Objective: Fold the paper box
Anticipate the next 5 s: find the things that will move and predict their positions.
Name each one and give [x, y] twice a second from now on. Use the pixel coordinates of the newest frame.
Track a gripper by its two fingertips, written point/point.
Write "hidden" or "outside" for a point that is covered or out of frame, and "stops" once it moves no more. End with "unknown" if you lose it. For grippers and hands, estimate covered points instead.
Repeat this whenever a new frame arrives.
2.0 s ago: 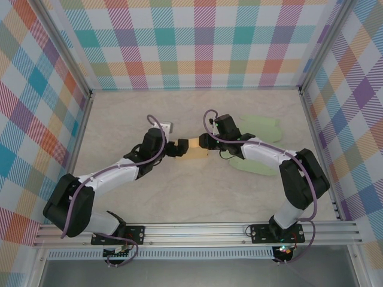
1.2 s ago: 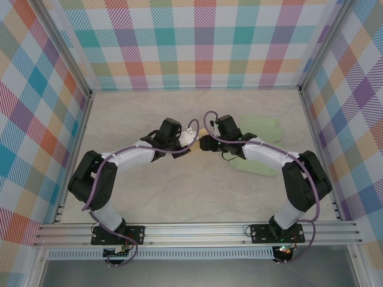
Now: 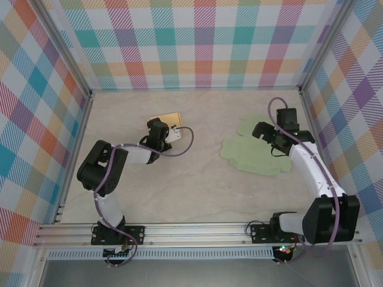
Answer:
green paper box blank: [257, 147] [257, 147] [257, 147] [237, 146] [223, 146] [223, 146] [222, 146] [221, 148] [219, 146] [216, 145] [213, 145]
robot's left gripper: [158, 123]/[165, 140] [148, 120]/[167, 134] [117, 145]/[139, 137] [120, 150]/[140, 140] [140, 159]/[157, 147] [147, 165]/[163, 152] [169, 162]/[184, 153] [184, 152]/[198, 146] [186, 149]/[193, 147] [190, 141]/[191, 141] [185, 127]/[185, 128]
robot's right gripper: [258, 132]/[278, 142] [272, 138]/[288, 150] [270, 149]/[285, 161] [248, 154]/[257, 163] [230, 154]/[241, 161] [243, 118]/[256, 123] [249, 133]/[260, 136] [248, 138]/[260, 142] [247, 138]/[258, 142] [246, 140]/[258, 145] [240, 128]/[253, 132]

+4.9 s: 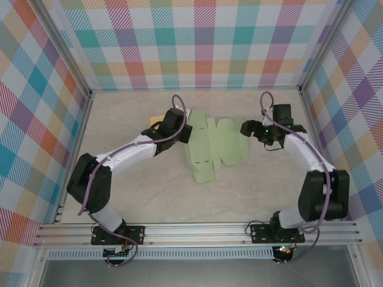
green paper box blank: [214, 143] [208, 150] [203, 157] [198, 161] [199, 155] [199, 153] [198, 153] [198, 154] [201, 151] [206, 160] [208, 162]
robot's left gripper: [185, 128]/[186, 128] [184, 130]/[185, 130] [192, 128]/[192, 128] [195, 129]/[195, 129] [180, 126]/[182, 131] [174, 123]/[176, 127] [160, 114]/[170, 129] [166, 123]/[172, 133] [172, 130]/[172, 130] [185, 139]/[185, 139] [187, 137]/[187, 137]
robot's right gripper: [242, 130]/[256, 136] [228, 122]/[239, 119] [212, 131]/[219, 124] [209, 132]/[209, 132] [212, 129]/[212, 129] [211, 131]/[211, 130] [211, 131]/[211, 131] [210, 132]/[210, 132] [211, 129]/[212, 128] [228, 134]/[237, 134] [230, 125]/[238, 130]

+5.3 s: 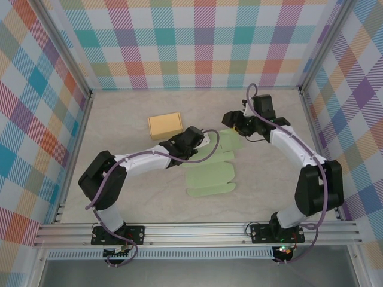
green paper box blank: [208, 161] [209, 161] [210, 160] [210, 159] [210, 159] [210, 158] [209, 159] [207, 161] [204, 157] [204, 149] [206, 155]
robot's left gripper: [187, 139]/[188, 139] [190, 137]/[190, 137] [189, 138]/[189, 138] [185, 140]/[185, 140] [185, 140]/[185, 140] [184, 140]/[184, 140] [185, 140]/[185, 140] [186, 139]/[186, 139] [185, 137]/[185, 137] [187, 130]/[187, 130] [191, 134]/[191, 134]
robot's right gripper: [222, 121]/[229, 126] [214, 127]/[220, 131] [211, 128]/[216, 131] [227, 127]/[236, 131] [239, 150]/[246, 154] [232, 146]/[239, 150] [223, 143]/[230, 147] [218, 149]/[225, 152] [224, 141]/[232, 144] [245, 128]/[252, 133] [244, 123]/[249, 128]

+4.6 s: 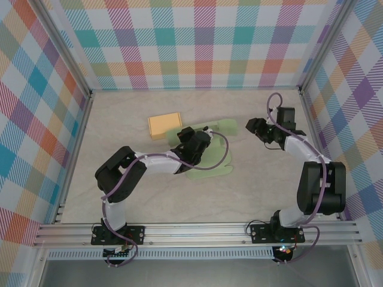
green paper box blank: [204, 148] [207, 155] [211, 154] [214, 148] [213, 149] [213, 149] [213, 149] [213, 149] stops
robot's left gripper: [188, 129]/[188, 129] [191, 135]/[191, 136] [198, 132]/[198, 132] [201, 130]/[201, 130] [201, 131]/[201, 131] [201, 131]/[201, 131] [201, 132]/[201, 132] [202, 132]/[202, 132] [202, 132]/[202, 132] [203, 130]/[204, 132] [182, 118]/[194, 124]
robot's right gripper: [246, 126]/[252, 131] [245, 123]/[250, 128] [245, 126]/[251, 130] [242, 134]/[247, 139] [236, 140]/[242, 144] [228, 146]/[234, 150] [227, 146]/[233, 148] [226, 144]/[231, 144] [225, 140]/[232, 140] [229, 138]/[230, 138] [230, 135]/[231, 135]

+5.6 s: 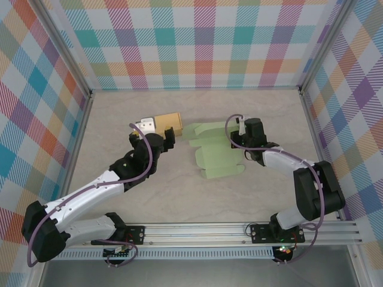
robot's left gripper: [142, 131]/[166, 128] [159, 137]/[181, 134] [173, 132]/[194, 130] [184, 135]/[205, 133] [178, 144]/[198, 140] [184, 155]/[197, 152] [192, 150]/[204, 147] [203, 146]/[210, 144] [204, 148]/[212, 147] [193, 151]/[201, 151] [153, 137]/[161, 136]

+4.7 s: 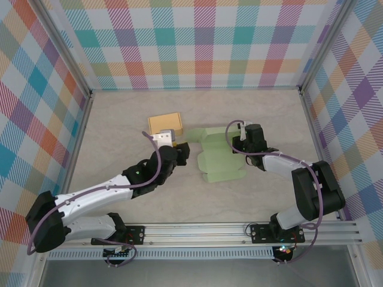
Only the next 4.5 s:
robot's left gripper: [176, 143]/[184, 143] [151, 135]/[159, 133] [168, 130]/[174, 130] [181, 138]/[187, 139] [189, 141]/[195, 142] [195, 143]/[200, 144] [196, 146]/[202, 149] [195, 146]/[203, 151] [194, 144]/[203, 149] [194, 138]/[203, 143]

